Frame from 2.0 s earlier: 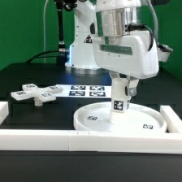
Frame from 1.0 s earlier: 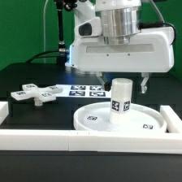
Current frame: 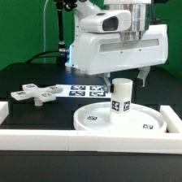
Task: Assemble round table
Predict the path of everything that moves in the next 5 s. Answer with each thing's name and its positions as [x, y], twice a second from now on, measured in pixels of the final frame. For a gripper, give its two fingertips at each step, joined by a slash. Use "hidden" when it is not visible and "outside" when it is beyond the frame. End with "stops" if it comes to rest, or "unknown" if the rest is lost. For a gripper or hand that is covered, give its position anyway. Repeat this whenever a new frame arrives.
gripper: [111, 92]/[137, 87] [119, 94]/[134, 87] [126, 94]/[128, 87] [135, 99]/[122, 90] [134, 99]/[113, 90] [131, 99]/[111, 91] [127, 98]/[113, 92] [120, 98]/[117, 91] [117, 97]/[121, 92] [111, 95]/[125, 92] [111, 94]/[129, 93]

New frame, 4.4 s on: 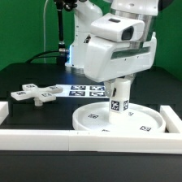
gripper: [112, 95]/[123, 92] [111, 94]/[129, 93] [112, 93]/[131, 94] [114, 93]/[131, 96] [117, 92]/[130, 97] [121, 92]/[128, 98] [126, 93]/[123, 98] [122, 90]/[126, 98] [117, 91]/[132, 97] [109, 91]/[138, 93] [107, 93]/[138, 92]

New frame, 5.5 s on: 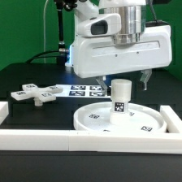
gripper: [110, 95]/[138, 90] [110, 97]/[134, 90] [118, 97]/[129, 90] [123, 99]/[122, 90] [126, 100]/[116, 91] [122, 98]/[116, 92] [119, 98]/[118, 91] [115, 97]/[123, 92] [112, 97]/[126, 90] [89, 78]/[104, 73] [78, 78]/[94, 72]

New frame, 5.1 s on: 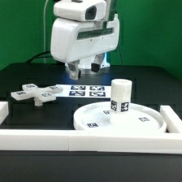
gripper: [76, 78]/[93, 72] [39, 74]/[63, 69] [38, 75]/[61, 69] [14, 72]/[40, 68] [11, 72]/[39, 70] [12, 74]/[38, 74] [20, 80]/[47, 81] [21, 82]/[48, 83] [22, 84]/[48, 85] [24, 87]/[49, 88] [24, 89]/[50, 90]

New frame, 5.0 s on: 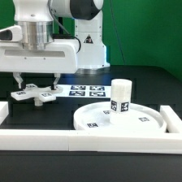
white cross-shaped table base: [37, 94] [37, 94] [38, 94] [38, 94] [39, 94] [54, 87] [87, 71] [106, 62] [115, 59] [121, 62] [123, 68]
gripper: [24, 89]/[50, 90] [25, 90]/[51, 91] [25, 91]/[51, 92] [26, 93]/[51, 93] [30, 93]/[47, 93] [39, 91]/[56, 91] [77, 72]/[95, 72] [99, 58]/[119, 57] [102, 56]/[122, 54] [109, 59]/[131, 58] [110, 65]/[131, 63]

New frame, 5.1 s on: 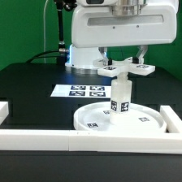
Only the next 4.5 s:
white cross-shaped table base: [123, 69] [121, 73] [121, 76] [121, 76] [121, 76] [121, 76] [122, 76] [123, 77] stops
gripper: [111, 66]/[132, 65] [110, 71]/[131, 69] [109, 74]/[130, 73] [109, 74]/[130, 73] [109, 74]/[130, 73] [110, 74]/[132, 75] [114, 73]/[130, 76] [118, 73]/[127, 77] [122, 72]/[122, 78] [121, 69]/[123, 77]

